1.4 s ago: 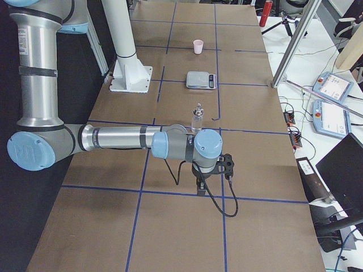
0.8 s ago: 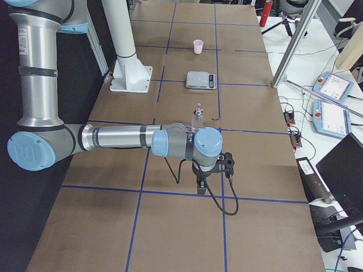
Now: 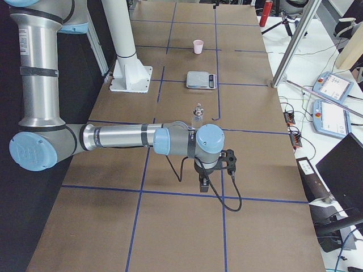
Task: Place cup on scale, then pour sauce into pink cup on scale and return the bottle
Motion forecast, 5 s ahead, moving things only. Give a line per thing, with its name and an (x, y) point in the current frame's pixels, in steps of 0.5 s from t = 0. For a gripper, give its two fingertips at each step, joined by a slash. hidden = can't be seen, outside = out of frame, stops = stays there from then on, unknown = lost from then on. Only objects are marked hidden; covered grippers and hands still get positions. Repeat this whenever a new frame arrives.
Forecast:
pink cup: (198, 47) (198, 47) (198, 47) (198, 47) (198, 47) (197, 47) (199, 47) (202, 46) (202, 60) (202, 68) (202, 71)
robot's left gripper: (218, 5)/(215, 8) (210, 21)/(209, 25) (201, 30)/(201, 35) (198, 35)/(198, 40) (199, 38)/(199, 43) (198, 43)/(198, 45) (198, 41)/(198, 41) (202, 43)/(202, 43) (201, 59)/(201, 59) (200, 65)/(201, 65) (200, 68)/(200, 69)
robot's right gripper: (202, 167)/(203, 187) (209, 162)/(211, 182) (207, 163)/(209, 183) (207, 163)/(208, 184) (207, 163)/(209, 183) (207, 163)/(209, 183) (207, 163)/(209, 183) (207, 162)/(209, 182) (208, 159)/(211, 179) stops

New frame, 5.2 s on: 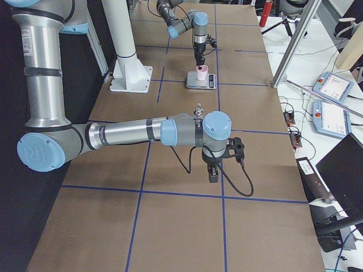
clear glass sauce bottle: (197, 120) (197, 120) (197, 120) (197, 120) (197, 120) (197, 120) (197, 119) (198, 117) (199, 115) (199, 113) (202, 98)
robot's left gripper: (199, 67)/(200, 69) (199, 50)/(202, 55) (210, 31)/(214, 35) (214, 20)/(216, 25) (214, 18)/(216, 23) (214, 17)/(215, 22) stops
robot's right gripper: (209, 158)/(212, 178) (213, 146)/(215, 166) (204, 102)/(204, 119) (189, 83)/(188, 97) (185, 93)/(183, 106) (192, 102)/(191, 114) (195, 112)/(195, 123) (199, 114)/(200, 124) (201, 114)/(202, 123) (202, 109)/(204, 116) (206, 96)/(208, 100)

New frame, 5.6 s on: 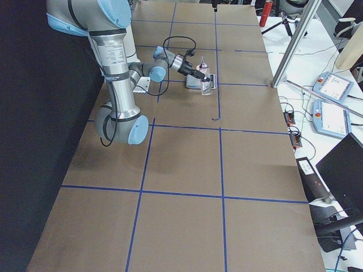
clear glass sauce bottle: (205, 79) (209, 80) (211, 76) (213, 73) (212, 73) (212, 73) (211, 73) (210, 77) (209, 80) (209, 82) (208, 85)
robot's right gripper: (207, 81)/(210, 81) (210, 82)/(213, 78) (214, 81)/(217, 74) (215, 78)/(218, 68) (216, 74)/(218, 64) (215, 74)/(217, 64) (214, 77)/(216, 68) (212, 79)/(215, 71) (211, 78)/(214, 73) (212, 75)/(214, 75) (212, 83)/(211, 89)

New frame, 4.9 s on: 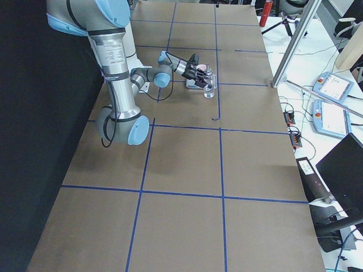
clear glass sauce bottle: (209, 83) (207, 95) (204, 106) (202, 115) (200, 117) (200, 119) stops
robot's right gripper: (212, 81)/(212, 87) (210, 94)/(209, 102) (208, 105)/(206, 114) (206, 113)/(204, 121) (204, 115)/(201, 123) (204, 118)/(201, 126) (204, 119)/(201, 127) (204, 116)/(200, 127) (201, 114)/(197, 124) (188, 109)/(185, 119) (184, 99)/(182, 111)

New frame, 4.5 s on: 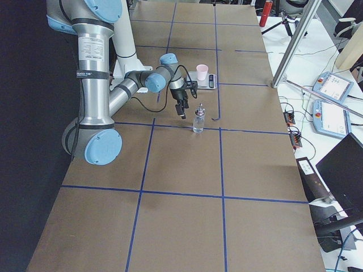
robot's left gripper: outside/(215, 6) outside/(215, 5) outside/(215, 5) outside/(214, 2) outside stops
robot's right gripper: (188, 109)/(185, 119) (184, 99)/(182, 111) (193, 106)/(196, 121) (200, 144)/(208, 162) (203, 160)/(211, 179) (197, 172)/(201, 192) (203, 179)/(205, 200) stops

